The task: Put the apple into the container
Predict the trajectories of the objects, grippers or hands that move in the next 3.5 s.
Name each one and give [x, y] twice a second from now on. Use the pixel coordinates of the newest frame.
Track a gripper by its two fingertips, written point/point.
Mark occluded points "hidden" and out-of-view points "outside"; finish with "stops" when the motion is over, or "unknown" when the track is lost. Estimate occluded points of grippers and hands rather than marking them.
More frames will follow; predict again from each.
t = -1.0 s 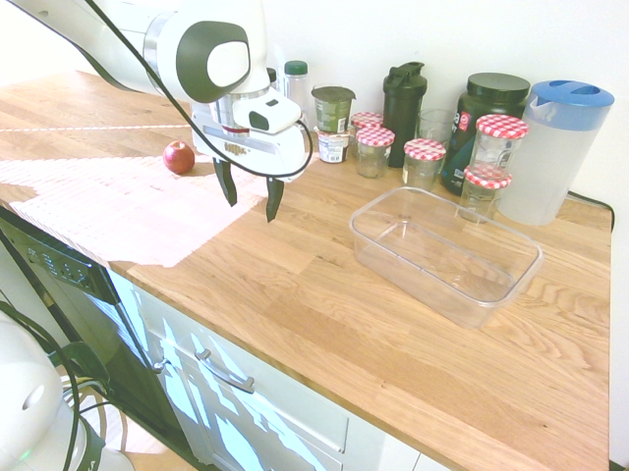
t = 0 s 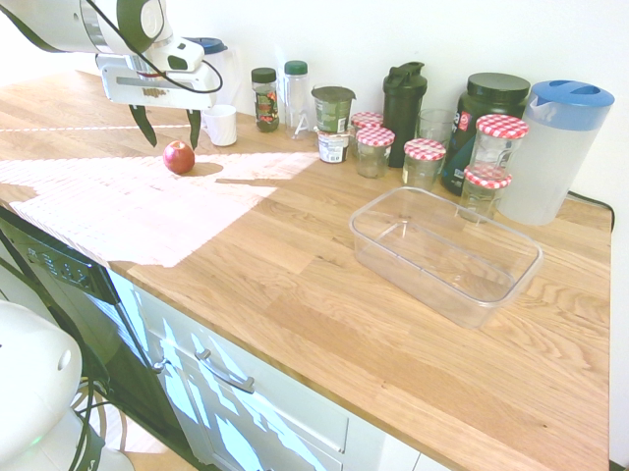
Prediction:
red apple: [179, 158] [179, 158] [177, 158] [226, 138] [275, 118] [356, 138] [400, 195] [413, 226]
gripper: [196, 146]/[159, 144] [201, 152]/[166, 153] [197, 157]/[165, 157] [196, 153]/[170, 153] [241, 100]/[213, 96] [366, 136]/[336, 127] [428, 206]/[396, 190] [429, 255]/[399, 237]

